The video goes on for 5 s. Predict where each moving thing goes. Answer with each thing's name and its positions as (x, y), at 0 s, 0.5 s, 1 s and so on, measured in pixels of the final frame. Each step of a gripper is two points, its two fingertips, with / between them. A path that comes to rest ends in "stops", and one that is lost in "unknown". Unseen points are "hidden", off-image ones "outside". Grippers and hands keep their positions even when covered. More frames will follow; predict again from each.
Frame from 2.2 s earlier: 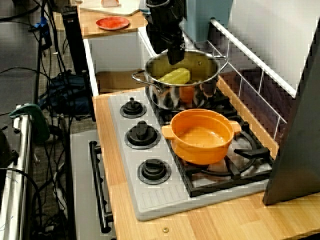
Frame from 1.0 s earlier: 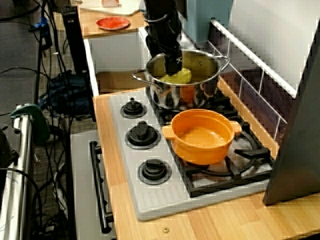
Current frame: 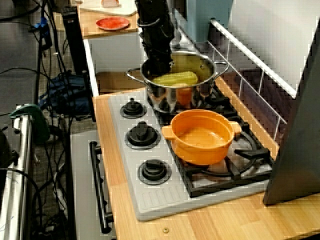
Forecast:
steel pot: (178, 82) (167, 79) (167, 72) (169, 62) (170, 53) (170, 49) (171, 48) (173, 51) (172, 61) (177, 71) (183, 76)
yellow corn cob: (174, 80) (163, 77) (164, 70) (167, 61) (169, 52) (169, 48) (169, 47) (170, 50) (169, 59) (174, 70) (179, 74)
black robot gripper: (162, 74)/(158, 71) (151, 69)/(148, 66) (153, 61)/(149, 58) (154, 54)/(150, 51) (155, 45)/(152, 42) (155, 42)/(152, 39) (156, 41)/(153, 38) (157, 44)/(154, 41) (157, 52)/(154, 49) (162, 62)/(158, 59) (168, 67)/(164, 64)

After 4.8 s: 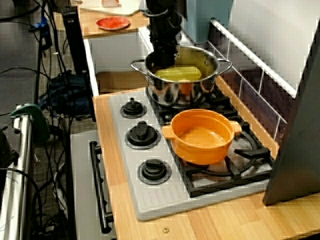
yellow corn cob: (178, 74) (181, 74) (182, 75) (182, 75) (183, 76) stops
black robot gripper: (166, 67)/(162, 64) (170, 67)/(164, 63) (170, 66)/(161, 58) (171, 64)/(158, 53) (173, 62)/(160, 51) (177, 60)/(164, 49) (183, 57)/(170, 47) (187, 61)/(174, 51) (193, 71)/(179, 58) (197, 89)/(185, 73) (199, 109)/(188, 91)

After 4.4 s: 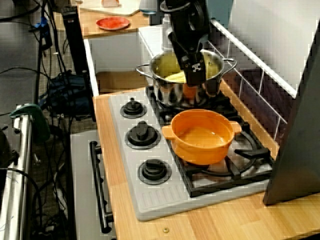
orange pot: (202, 136) (202, 136) (202, 136) (202, 136) (202, 136) (202, 136) (202, 136) (202, 136) (201, 136) (191, 128) (186, 110)
black robot gripper: (197, 85)/(184, 70) (199, 105)/(188, 87) (201, 124)/(191, 105) (205, 143)/(197, 123) (211, 156)/(202, 136) (214, 161)/(205, 140) (212, 165)/(204, 144) (206, 169)/(200, 150) (201, 169)/(198, 159) (198, 160)/(195, 150) (194, 135)/(191, 127)

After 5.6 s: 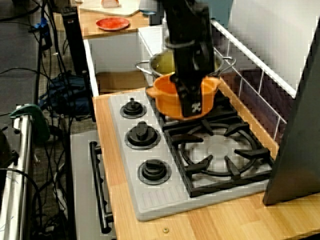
orange pot: (184, 95) (183, 92) (180, 85) (181, 80) (184, 76) (195, 101) (202, 118) (202, 126) stops
black robot gripper: (192, 116)/(190, 108) (191, 111)/(189, 104) (188, 104)/(186, 97) (188, 99)/(186, 92) (193, 95)/(190, 89) (205, 124)/(202, 115) (213, 145)/(210, 136) (212, 150)/(207, 137) (205, 154)/(197, 133) (198, 120)/(188, 102) (191, 85)/(179, 72)

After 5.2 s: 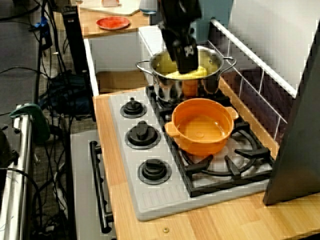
black robot gripper: (188, 71)/(175, 59) (182, 62)/(167, 52) (176, 53)/(159, 46) (173, 51)/(154, 44) (175, 45)/(154, 43) (184, 56)/(160, 55) (192, 64)/(167, 63) (197, 73)/(173, 71) (200, 78)/(175, 75) (201, 81)/(175, 79) (201, 82)/(175, 80)

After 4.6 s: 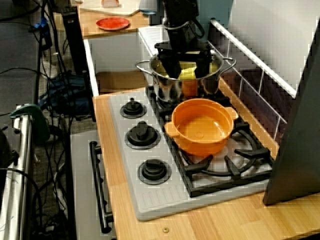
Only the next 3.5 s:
yellow corn cob: (186, 75) (186, 75) (186, 75) (188, 75) (190, 74) stops
black robot gripper: (201, 81)/(175, 79) (201, 82)/(175, 80) (201, 83)/(175, 81) (203, 82)/(178, 80) (202, 79)/(181, 79) (194, 80)/(186, 79) (188, 80)/(183, 80) (184, 78)/(179, 78)

